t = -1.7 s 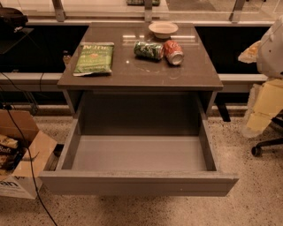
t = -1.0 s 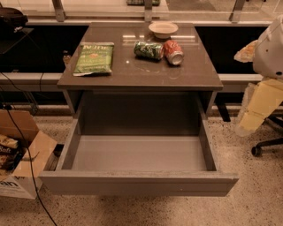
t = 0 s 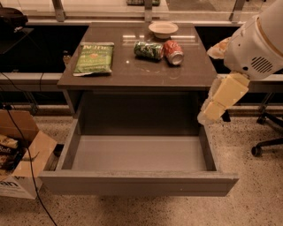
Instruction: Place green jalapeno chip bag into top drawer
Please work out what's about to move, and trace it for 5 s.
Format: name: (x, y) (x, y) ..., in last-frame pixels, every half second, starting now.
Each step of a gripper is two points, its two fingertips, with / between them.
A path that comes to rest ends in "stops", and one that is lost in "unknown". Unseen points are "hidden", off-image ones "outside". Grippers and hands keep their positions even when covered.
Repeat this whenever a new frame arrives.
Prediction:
robot gripper with yellow fingers: (202, 120)/(208, 53) (183, 118)/(191, 55) (164, 116)/(174, 58) (146, 112)/(158, 58) (131, 96)/(143, 48) (128, 96)/(142, 48) (120, 93)/(134, 47) (109, 90)/(123, 45) (102, 87)/(116, 45) (96, 84)/(111, 45) (92, 80)/(108, 45)

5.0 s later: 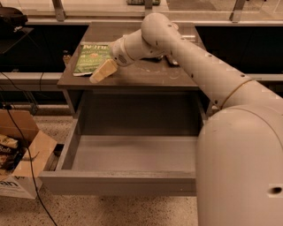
green jalapeno chip bag: (94, 59) (94, 59) (94, 59) (94, 58) (95, 55) (94, 54) (94, 53) (97, 55) (103, 61) (116, 74) (132, 95)
robot gripper with yellow fingers: (92, 80)/(108, 45) (92, 78)/(109, 46) (92, 76)/(110, 47) (94, 70)/(105, 54) (98, 63)/(101, 57) (96, 57)/(100, 52) (98, 54)/(101, 48) (102, 55)/(106, 48) (112, 60)/(116, 52) (127, 72)/(131, 63) (142, 92)/(145, 83)

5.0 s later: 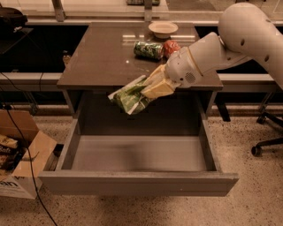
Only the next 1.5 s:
green jalapeno chip bag: (132, 95) (140, 115) (144, 131) (145, 136)
robot gripper with yellow fingers: (142, 92)/(145, 83) (147, 112)/(150, 104) (149, 129)/(153, 122) (150, 136)/(153, 129)

